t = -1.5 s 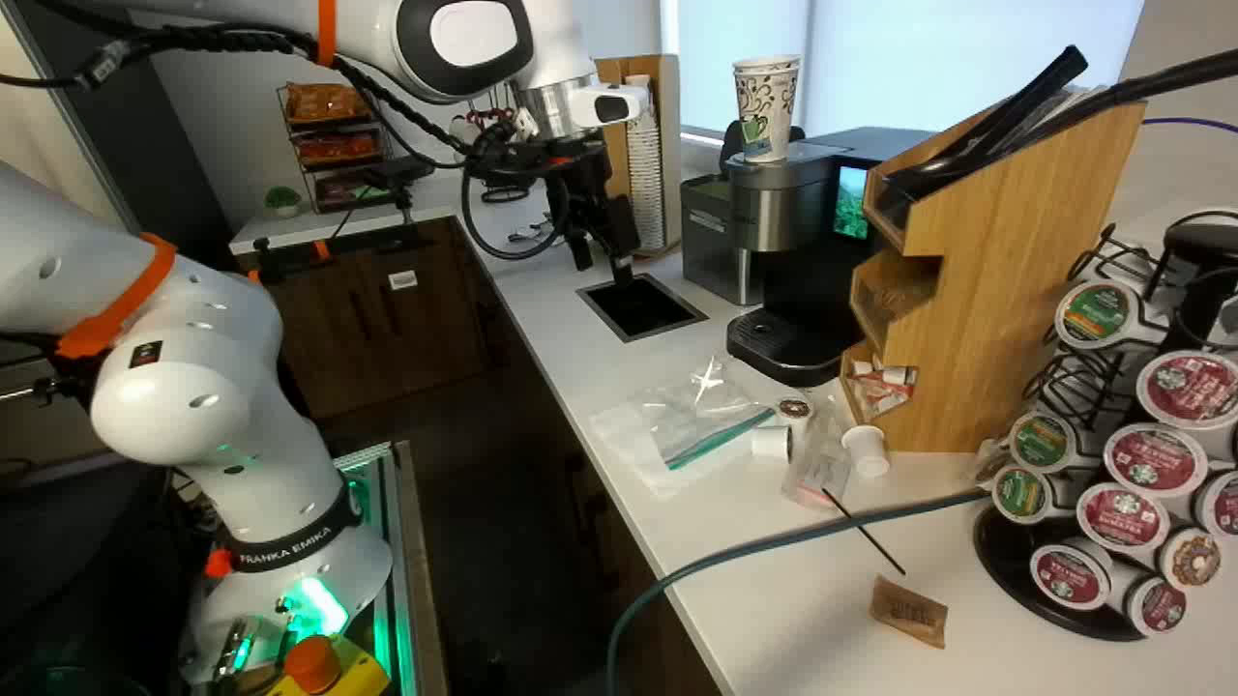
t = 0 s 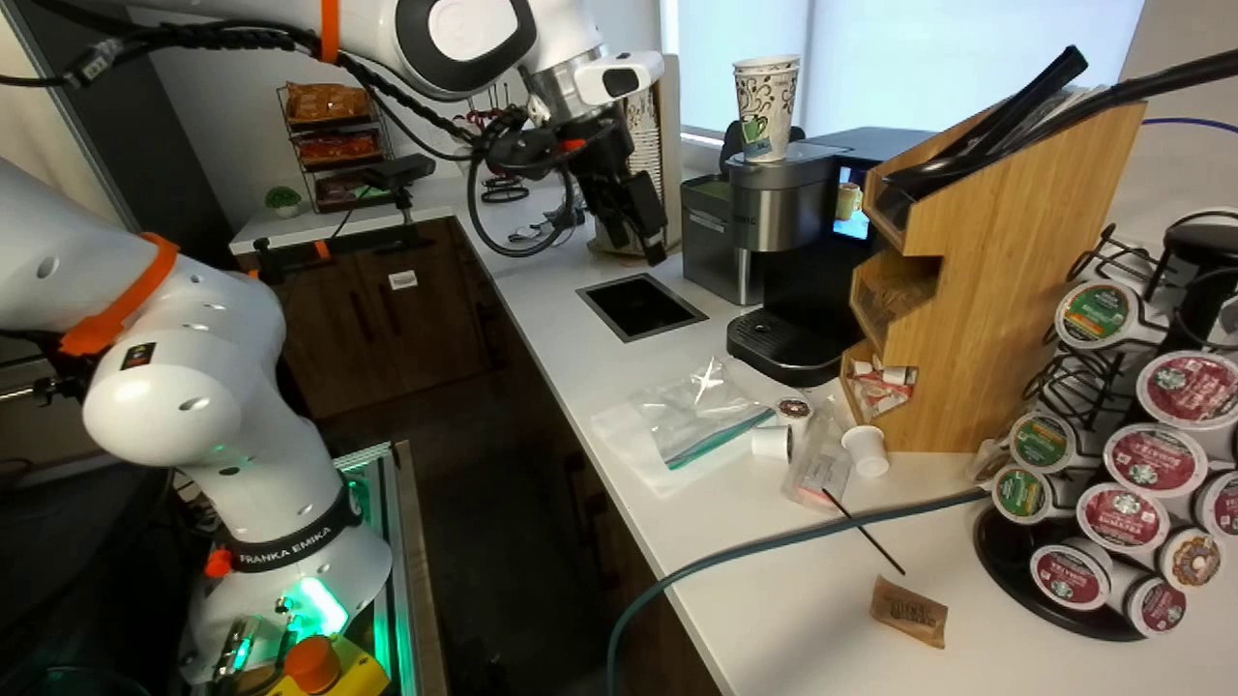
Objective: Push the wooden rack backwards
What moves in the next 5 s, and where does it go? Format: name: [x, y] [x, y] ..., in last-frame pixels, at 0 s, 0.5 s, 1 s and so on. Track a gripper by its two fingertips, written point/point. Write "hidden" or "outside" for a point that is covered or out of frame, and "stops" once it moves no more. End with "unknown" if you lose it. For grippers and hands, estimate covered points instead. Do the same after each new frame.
gripper: [658, 263]/[624, 250] [721, 234]/[691, 219] [774, 184]/[740, 172] [826, 151]/[785, 145] [923, 142]/[867, 143] [929, 166]/[881, 154] [967, 214]/[922, 184] [966, 223]/[924, 190] stops

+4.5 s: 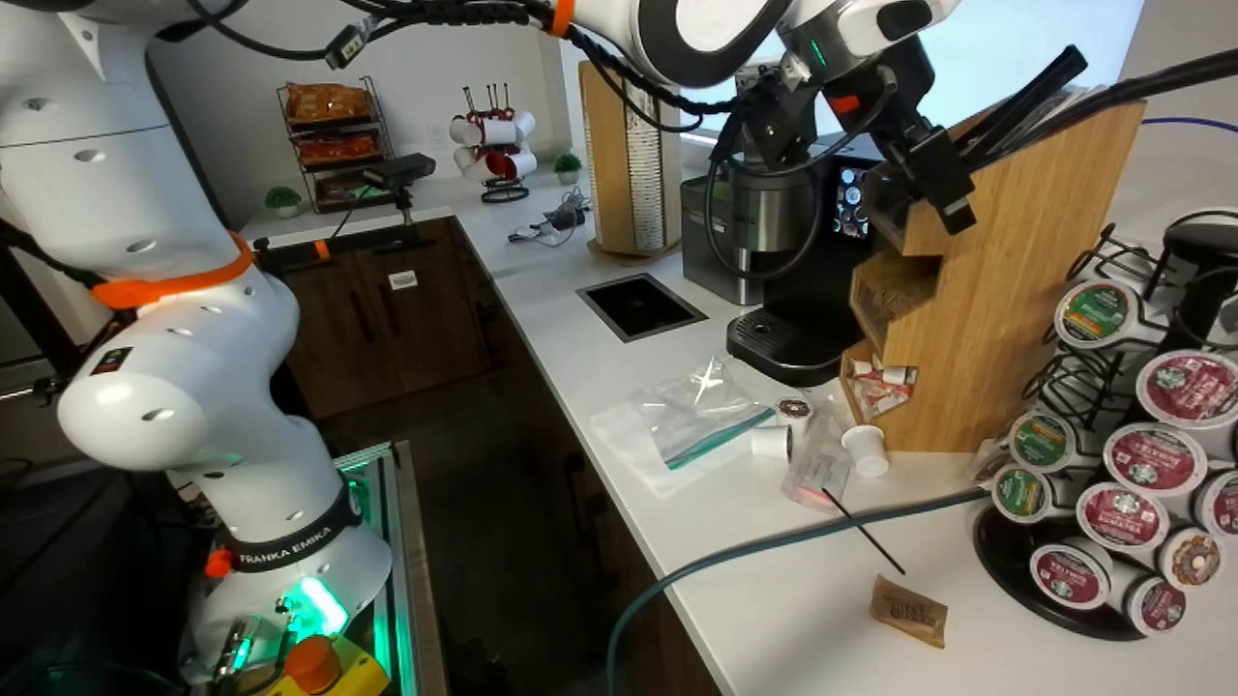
wooden rack: [977, 280] [977, 280] [977, 281] [977, 282] [1003, 280] [1028, 278] [1015, 277] [1012, 273] [1000, 269] stops
black tongs: [1035, 122] [1035, 122] [1038, 122] [1040, 122] [1065, 123] [1090, 125] [1101, 144] [1096, 153] [1073, 171] [1058, 182] hidden
gripper: [964, 228]/[923, 193] [968, 232]/[928, 199] [961, 224]/[943, 210] [959, 217]/[953, 213] [1015, 216]/[1006, 212] [1049, 200]/[1039, 197] [1054, 189]/[1044, 187] [1055, 189]/[1045, 187] [1045, 183]/[1034, 182] [1052, 182]/[1037, 181] [1087, 163]/[1015, 168]

